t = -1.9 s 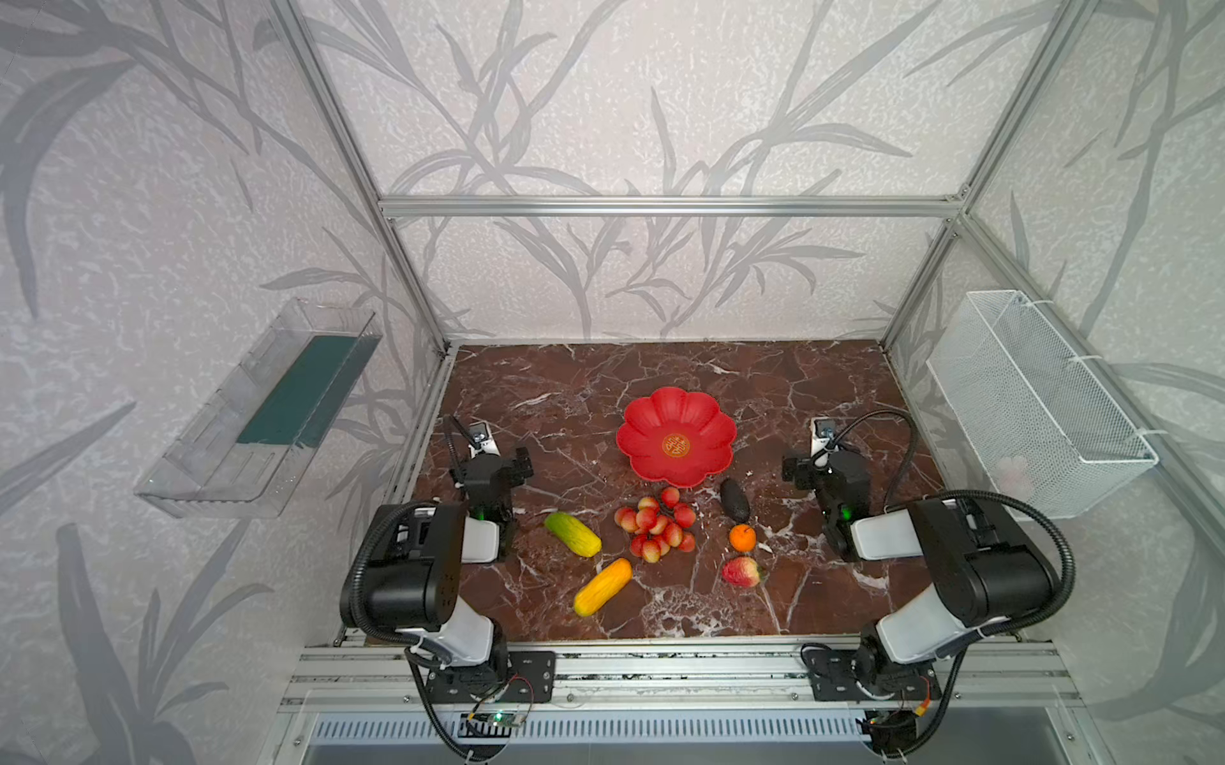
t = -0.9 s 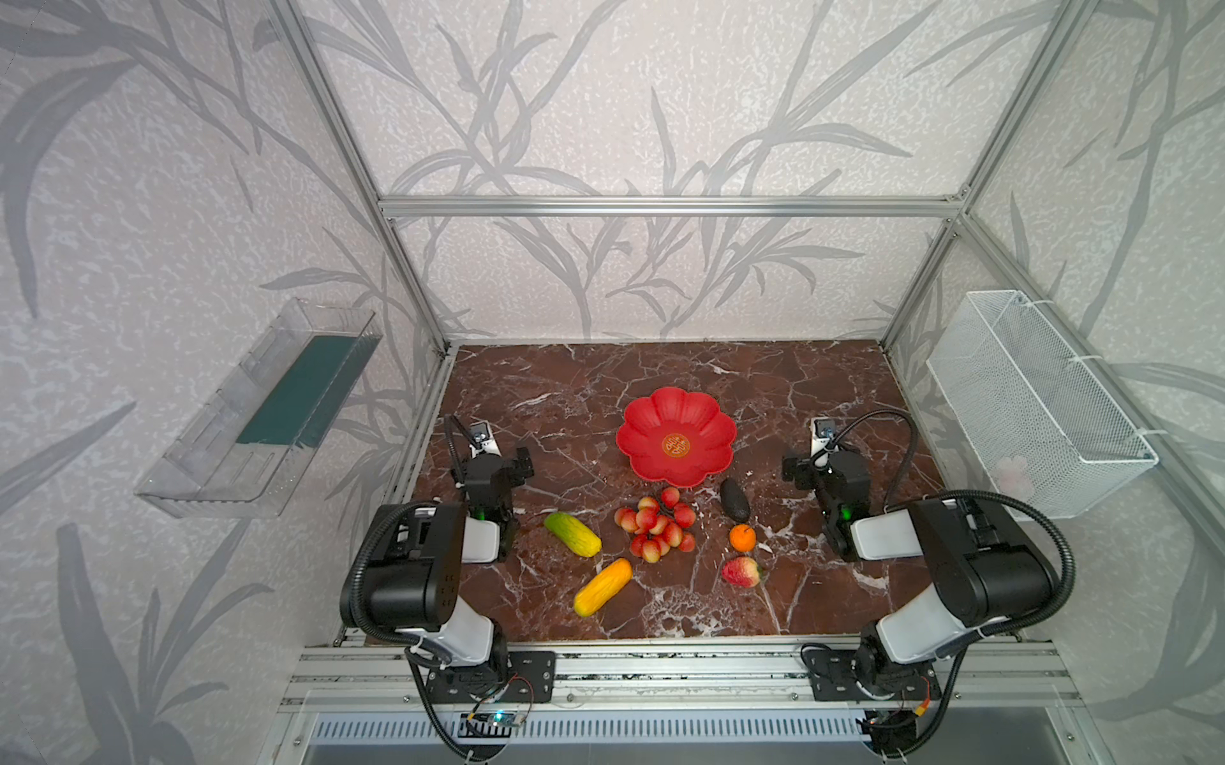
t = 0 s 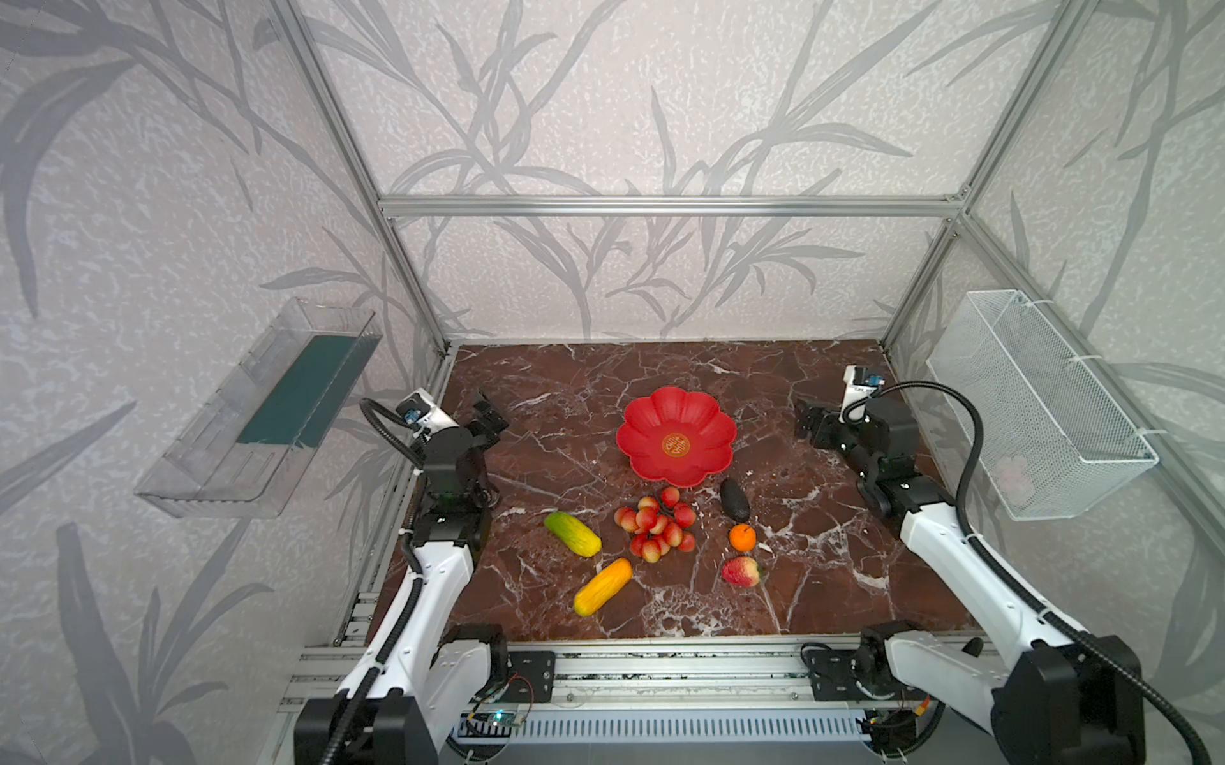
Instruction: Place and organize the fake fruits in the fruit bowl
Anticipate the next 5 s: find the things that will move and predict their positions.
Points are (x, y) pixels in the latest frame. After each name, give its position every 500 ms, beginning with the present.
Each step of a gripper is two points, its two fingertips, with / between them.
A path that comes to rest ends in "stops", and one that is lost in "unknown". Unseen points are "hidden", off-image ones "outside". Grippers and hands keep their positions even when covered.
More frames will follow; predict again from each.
red-yellow peach: (741, 572) (741, 572) (741, 572) hidden (716, 511) (682, 453) stops
green-yellow mango: (572, 534) (572, 534) (572, 534) (572, 534) (572, 534) (572, 534) (572, 534) (572, 534) (572, 534) (597, 481) (639, 448)
robot's left gripper: (437, 418)/(479, 390) (463, 460)/(505, 435) (470, 471)/(510, 446) (468, 473)/(508, 447) (470, 481)/(510, 455) (505, 507)/(538, 483) (537, 528)/(568, 506) (552, 538)/(584, 516) (566, 537)/(590, 520) (585, 497)/(603, 488) (644, 432)/(662, 430)
robot's right gripper: (794, 401)/(837, 405) (747, 546)/(786, 538) (736, 583)/(775, 572) (730, 573)/(756, 566) (705, 522)/(723, 514) (673, 445)/(689, 439) (664, 449)/(684, 442) (671, 440)/(704, 430) (710, 453)/(751, 441) (736, 471)/(780, 459) (745, 481)/(789, 470)

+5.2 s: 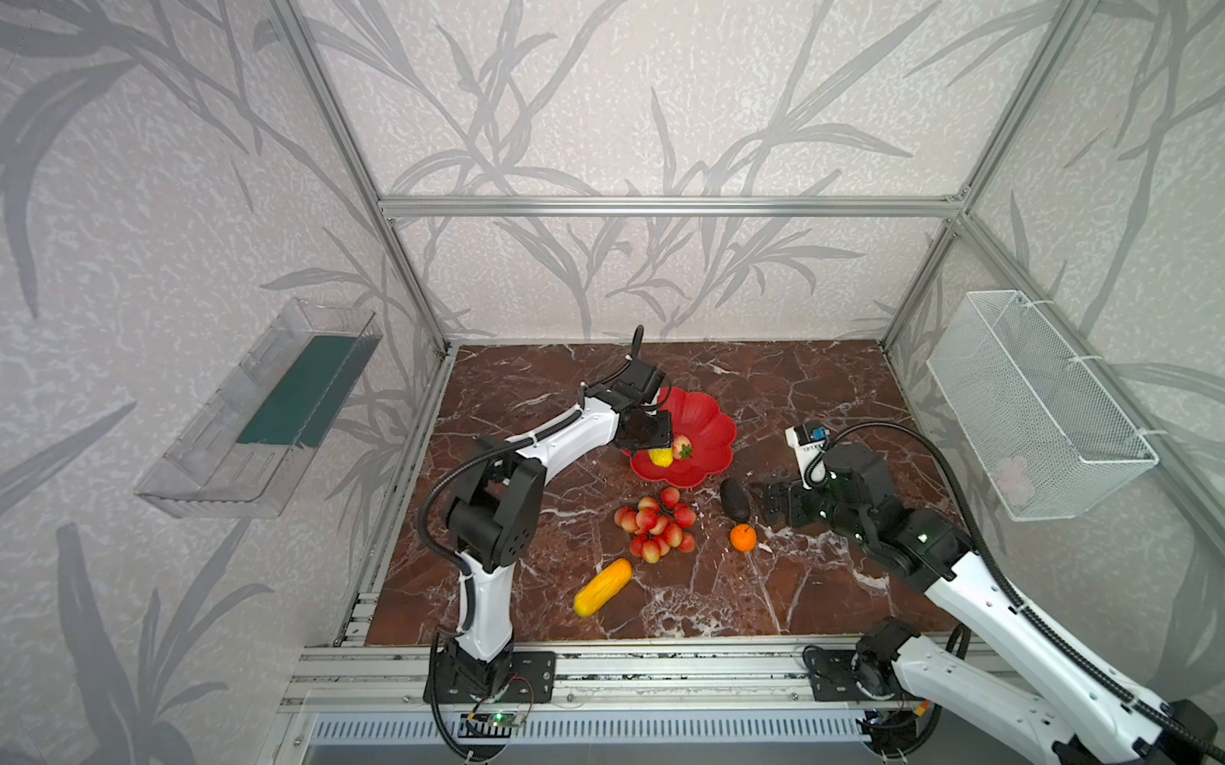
dark avocado: (735, 499) (735, 499) (735, 499) (735, 499) (735, 490) (732, 450) (702, 438) stops
long yellow-orange fruit: (603, 587) (603, 587) (603, 587) (603, 587) (603, 587) (603, 587) (603, 587) (603, 587) (603, 587) (606, 586) (625, 535)
robot's left gripper: (655, 438)/(673, 437) (650, 450)/(674, 448) (647, 420)/(678, 417) (572, 441)/(615, 436) (524, 480)/(570, 469) (528, 493)/(573, 484) (556, 519)/(592, 515) (576, 550)/(608, 548) (592, 576)/(626, 581) (596, 581)/(620, 586) (612, 543)/(628, 547)
robot's right gripper: (750, 485)/(795, 474) (753, 495)/(797, 483) (734, 499)/(775, 488) (721, 507)/(755, 498) (725, 503)/(741, 499) (718, 447)/(734, 443) (694, 441)/(710, 438) (688, 441)/(714, 436) (703, 426)/(742, 418) (734, 436)/(777, 428) (742, 448)/(785, 441)

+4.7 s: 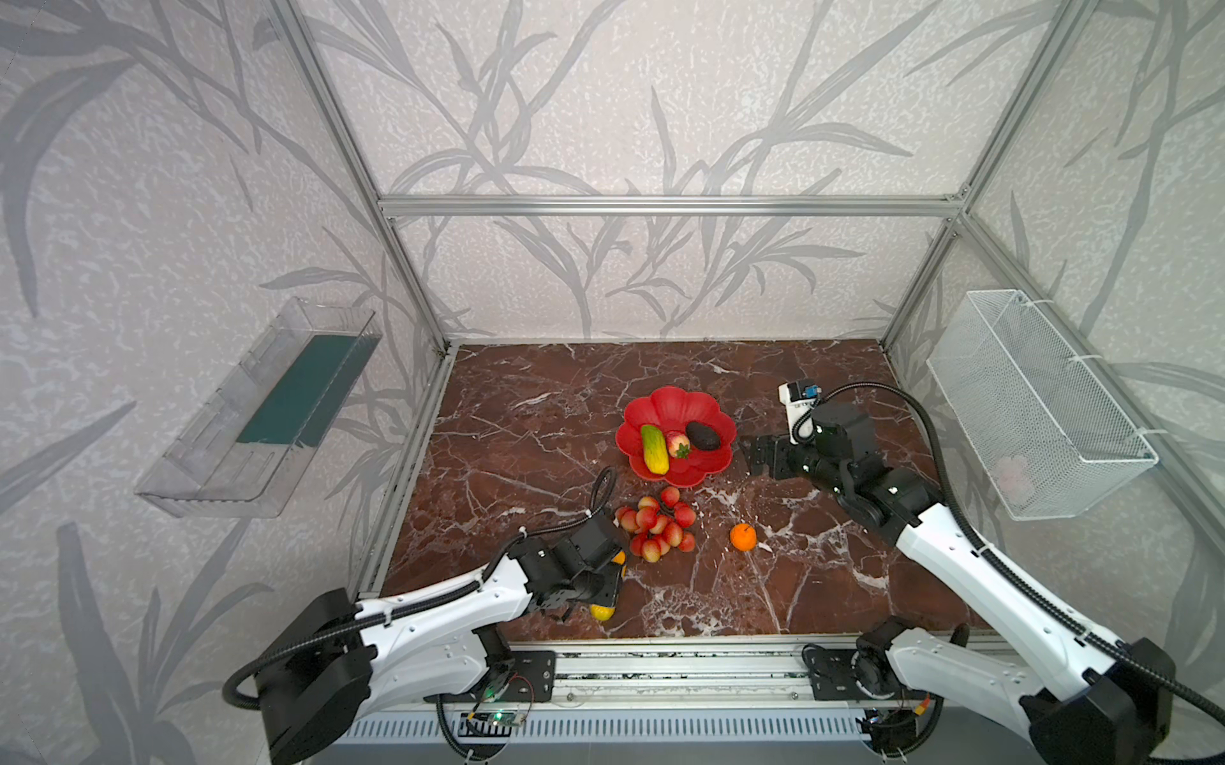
long yellow-orange fruit: (609, 585) (640, 492) (658, 429) (655, 430) (665, 407) (663, 410) stops
robot's left gripper: (603, 579)/(619, 583) (624, 486)/(640, 488) (659, 430)/(674, 431) (649, 438)/(663, 437) (662, 406)/(676, 408) (660, 399)/(671, 407) (659, 401)/(680, 418) (640, 357)/(677, 371) (556, 417)/(605, 418) (518, 468)/(567, 463) (523, 487)/(569, 483)
robot's right gripper: (739, 440)/(783, 433) (747, 455)/(790, 448) (759, 479)/(803, 472) (756, 497)/(799, 490) (752, 505)/(794, 499) (751, 509)/(791, 504) (748, 514)/(787, 510) (735, 528)/(770, 523) (730, 538)/(750, 535) (716, 472)/(733, 467) (680, 466)/(701, 458)

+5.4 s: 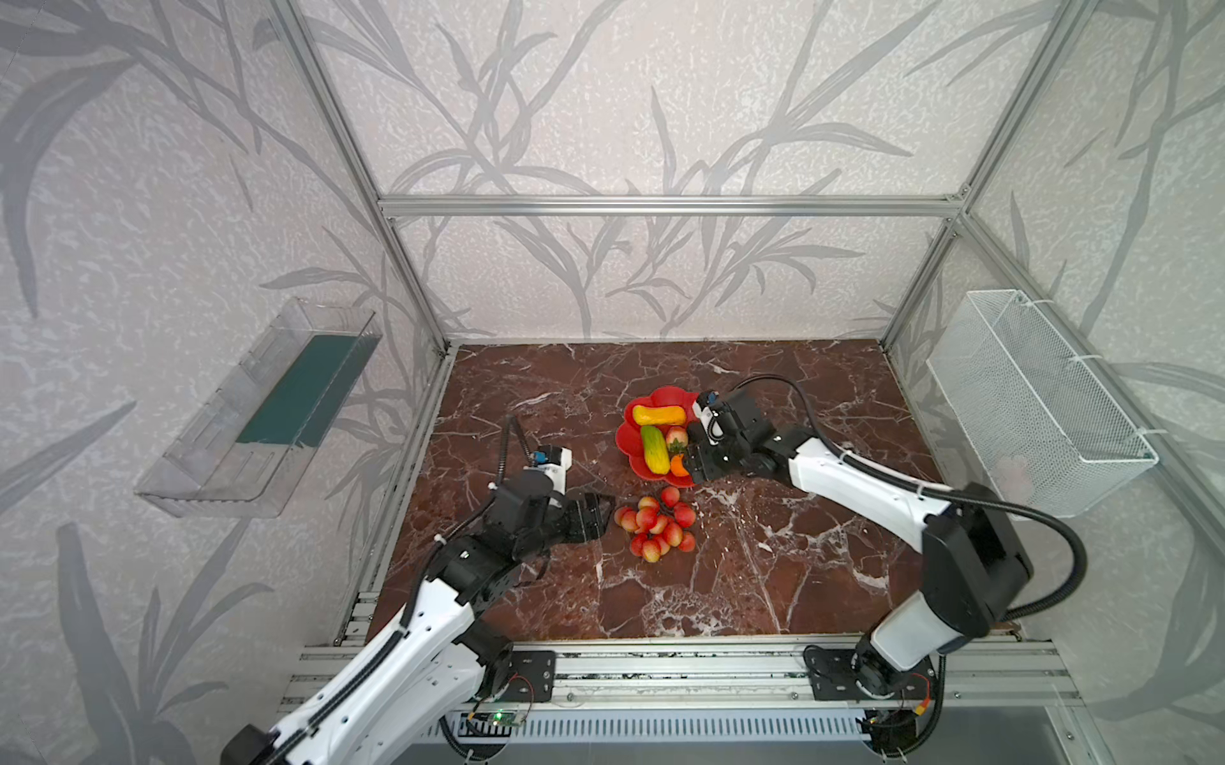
bunch of red lychees: (656, 524) (656, 524) (656, 524) (656, 524) (637, 537) (633, 541) (633, 541) (631, 540) (632, 527) (651, 480) (683, 453)
robot's left gripper: (582, 504)/(615, 503) (628, 522)/(658, 526) (615, 550)/(640, 552) (606, 558)/(631, 558) (578, 534)/(608, 534) (555, 531)/(591, 528) (554, 529)/(592, 527) (552, 527)/(590, 524) (549, 524)/(589, 523) (542, 516)/(585, 517) (538, 509)/(584, 509)
robot's right gripper: (683, 464)/(714, 453) (706, 513)/(738, 507) (689, 521)/(720, 516) (655, 520)/(682, 507) (630, 541)/(652, 526) (636, 525)/(656, 511) (651, 523)/(672, 515) (650, 528)/(663, 524) (647, 498)/(660, 492) (660, 438)/(673, 431) (674, 426)/(687, 422)

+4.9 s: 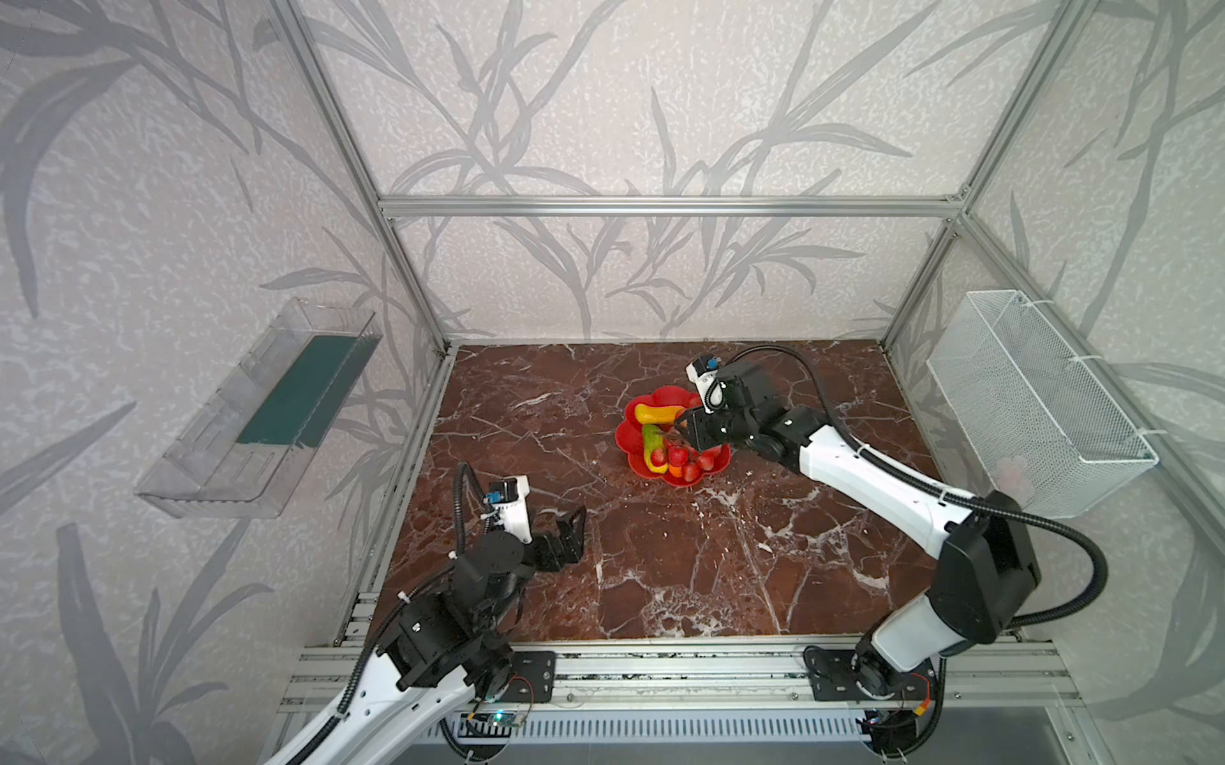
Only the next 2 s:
robot's left gripper: (538, 510)/(583, 510) (543, 500)/(590, 501) (500, 468)/(553, 461) (467, 475)/(514, 462) (468, 455)/(513, 442)
robot's right gripper: (674, 424)/(687, 420) (666, 424)/(692, 418) (720, 412)/(762, 402) (784, 462)/(830, 455) (779, 451)/(822, 443)

